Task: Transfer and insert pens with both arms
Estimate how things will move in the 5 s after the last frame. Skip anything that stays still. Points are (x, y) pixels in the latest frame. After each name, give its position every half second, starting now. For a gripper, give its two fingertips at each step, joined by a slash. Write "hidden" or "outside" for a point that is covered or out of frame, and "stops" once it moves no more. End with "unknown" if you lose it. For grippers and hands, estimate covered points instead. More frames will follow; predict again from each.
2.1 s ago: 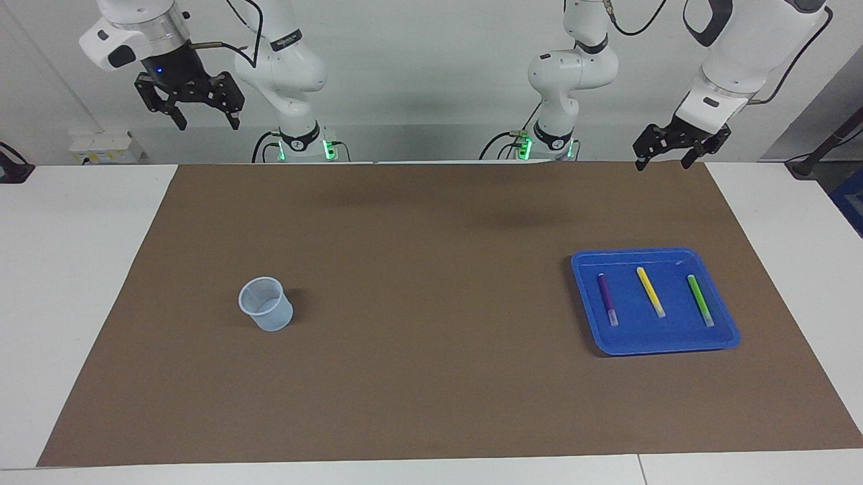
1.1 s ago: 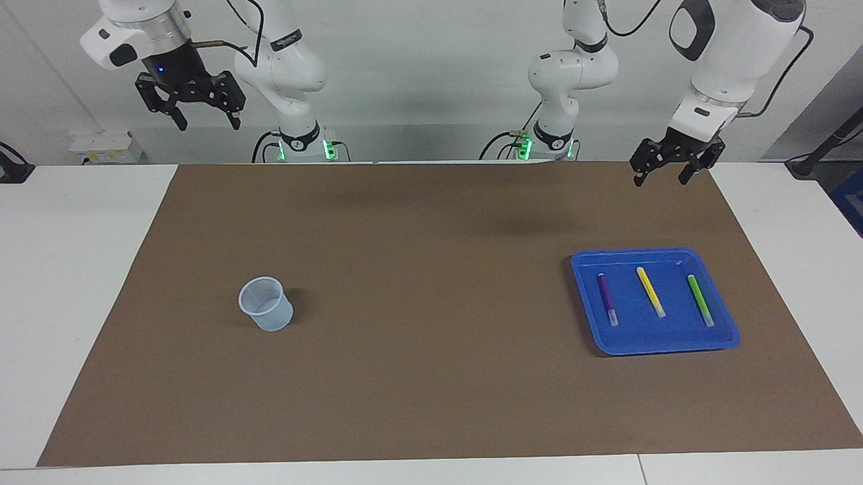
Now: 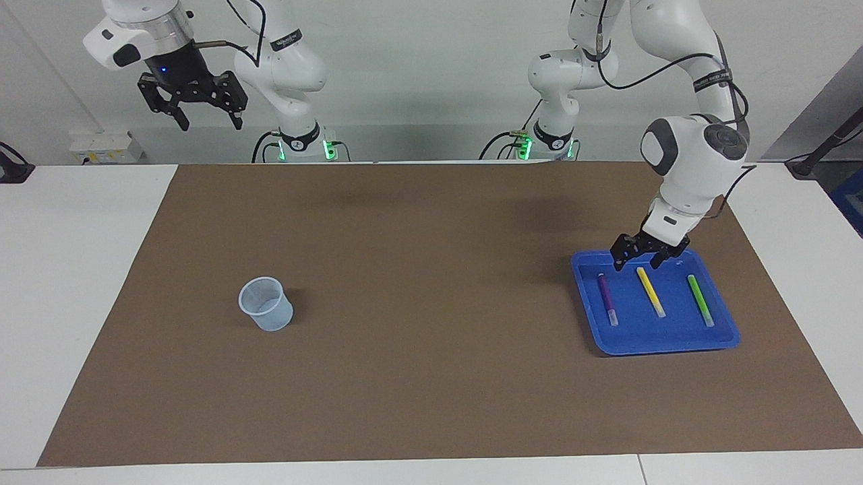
purple pen: (607, 299) (607, 299) (607, 299) (607, 299) (607, 299) (607, 299) (606, 298) (597, 291) (576, 283) (535, 278) (497, 275)
robot's left gripper: (616, 280)/(649, 278) (606, 298)/(634, 296) (600, 300)/(623, 300) (601, 305)/(622, 305) (602, 306)/(616, 306) (606, 306)/(613, 306) (605, 306)/(612, 306) (596, 299)/(602, 299) (578, 292)/(582, 289) (538, 287)/(540, 281) (497, 285)/(498, 279)
robot's right gripper: (188, 128)/(238, 126) (191, 135)/(240, 132) (200, 162)/(248, 157) (216, 194)/(259, 189) (252, 191)/(288, 191) (262, 191)/(296, 192) (260, 193)/(296, 191) (258, 193)/(295, 191) (259, 193)/(295, 191) (313, 195)/(351, 193) (362, 212)/(394, 215)

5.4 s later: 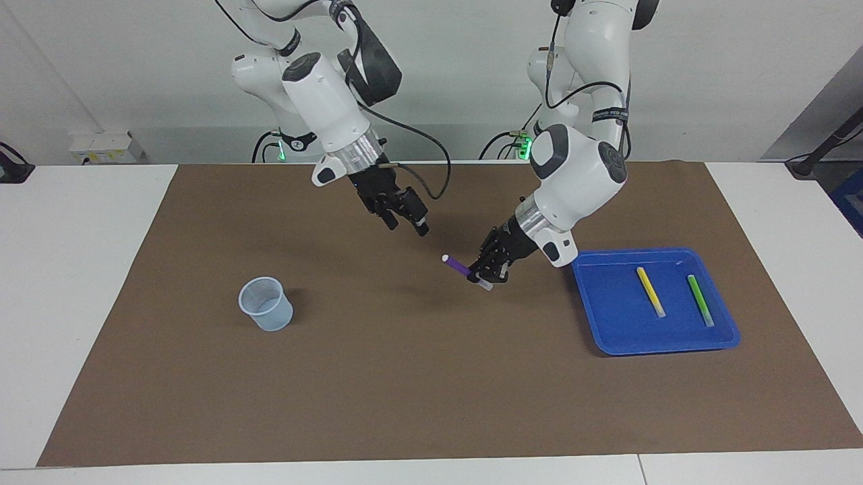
purple pen: (467, 272) (452, 268) (436, 262) (432, 260) (433, 260) (433, 260) (433, 260) (433, 260) (433, 260) (424, 260) (359, 258)
robot's left gripper: (469, 281)/(469, 275) (450, 276)/(450, 269) (437, 270)/(438, 264) (434, 268)/(434, 262) (435, 268)/(435, 262) (435, 268)/(435, 262) (436, 268)/(436, 262) (436, 268)/(436, 262) (435, 268)/(436, 262) (437, 274)/(438, 251) (464, 269)/(464, 240)
robot's right gripper: (397, 228)/(425, 234) (415, 241)/(443, 247) (415, 244)/(441, 249) (409, 249)/(432, 254) (408, 254)/(425, 258) (412, 254)/(425, 257) (415, 254)/(425, 256) (418, 253)/(424, 254) (419, 253)/(424, 254) (411, 254)/(417, 255) (346, 255)/(353, 256)

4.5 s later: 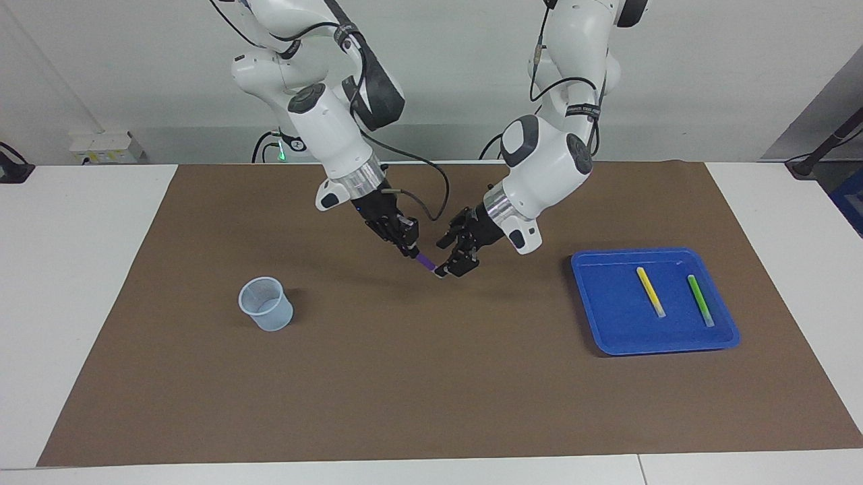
purple pen: (423, 260) (353, 257) (269, 248) (243, 254) (240, 272) (246, 289) (254, 304) stops
robot's left gripper: (438, 274)/(438, 250) (466, 268)/(467, 240) (513, 274)/(528, 257) (526, 269)/(555, 261) (593, 277)/(626, 272) (635, 293)/(670, 290) (651, 297)/(685, 298) (647, 298)/(675, 299) (643, 299)/(664, 300) (650, 298)/(661, 299) (654, 298)/(661, 298)
robot's right gripper: (408, 254)/(414, 255) (338, 255)/(345, 255) (258, 247)/(266, 247) (231, 250)/(240, 250) (225, 270)/(234, 269) (231, 283)/(240, 282) (225, 287)/(251, 286) (230, 269)/(273, 270) (277, 243)/(317, 242) (341, 232)/(378, 231) (344, 231)/(382, 230)

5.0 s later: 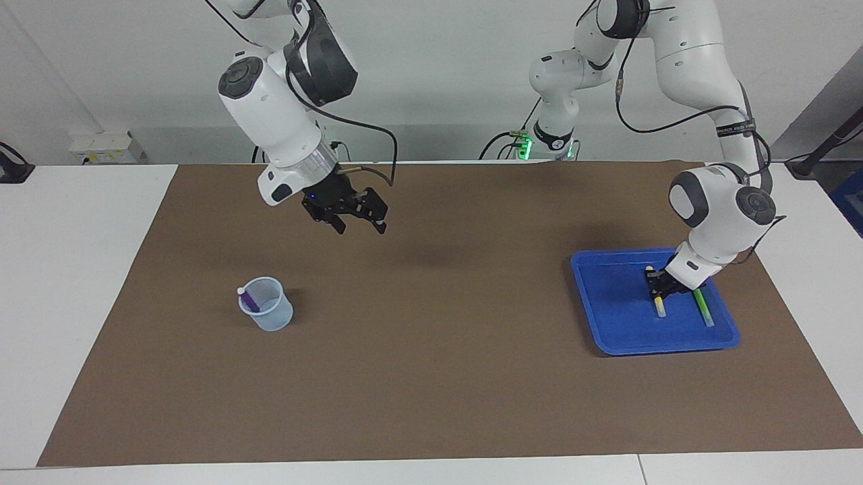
yellow pen: (655, 292) (656, 292) (609, 287) (555, 283) (499, 276) (463, 271) (443, 263) (431, 258) stops
robot's left gripper: (653, 298)/(660, 298) (646, 299)/(652, 298) (609, 295)/(613, 292) (556, 291)/(558, 287) (503, 285)/(504, 279) (461, 281)/(462, 275) (437, 270)/(438, 264) (433, 264)/(434, 258) stops
robot's right gripper: (344, 231)/(382, 230) (335, 233)/(372, 234) (338, 232)/(376, 232) (339, 232)/(376, 232) (370, 225)/(405, 229) (396, 225)/(426, 234) (413, 231)/(437, 239) (414, 235)/(432, 241) (416, 237)/(429, 241) (413, 239)/(425, 244) (415, 241)/(422, 244)

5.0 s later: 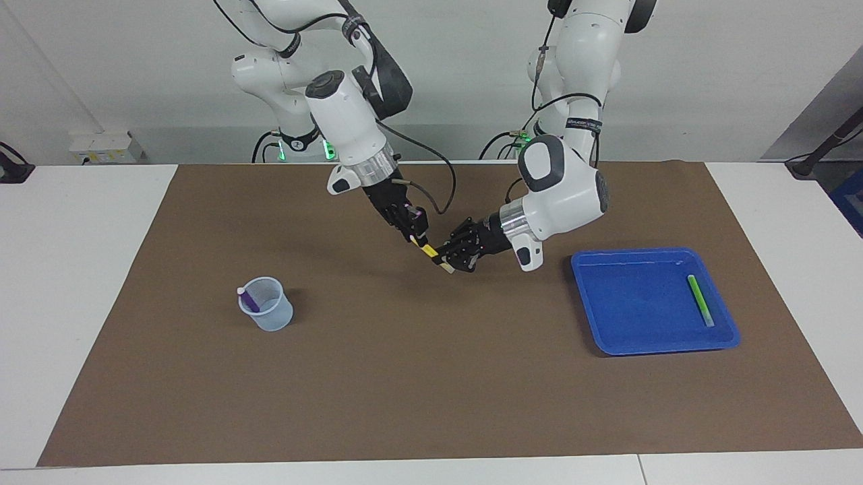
yellow pen: (431, 253) (430, 253) (417, 256) (357, 236) (288, 229) (250, 233) (241, 246) (242, 263) (254, 275) (261, 283) (266, 289)
robot's left gripper: (434, 262)/(435, 257) (433, 263)/(433, 257) (439, 269)/(442, 240) (466, 267)/(474, 243) (497, 264)/(519, 248) (562, 272)/(592, 262) (619, 270)/(657, 265) (627, 271)/(665, 269) (654, 289)/(693, 290) (663, 294)/(699, 293) (666, 296)/(700, 294)
robot's right gripper: (414, 241)/(422, 244) (417, 241)/(422, 243) (405, 243)/(410, 245) (334, 222)/(340, 224) (265, 218)/(272, 219) (233, 220)/(241, 222) (229, 235)/(238, 236) (230, 252)/(238, 253) (243, 264)/(252, 265) (249, 271)/(258, 272) (251, 275)/(260, 276)

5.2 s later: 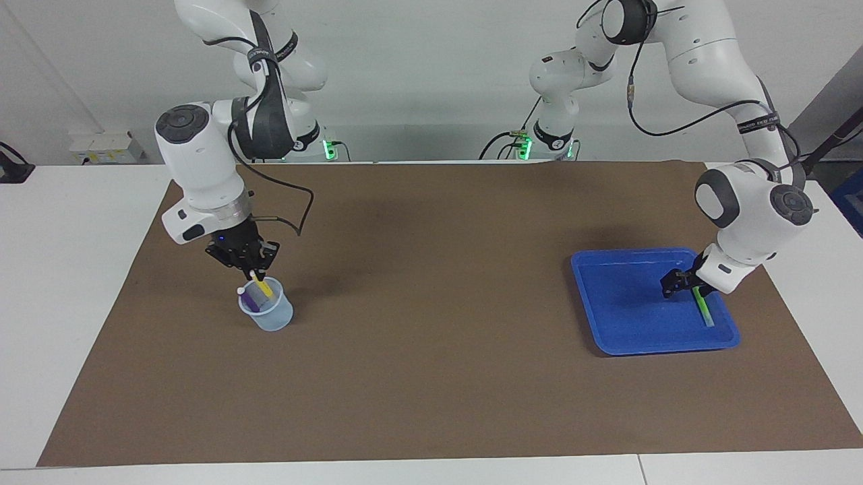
robot's right gripper: (252, 277)/(261, 278) (239, 273)/(274, 277) (253, 254)/(293, 259) (304, 234)/(345, 234) (316, 230)/(357, 230) (324, 227)/(364, 228) (329, 225)/(369, 227) stops

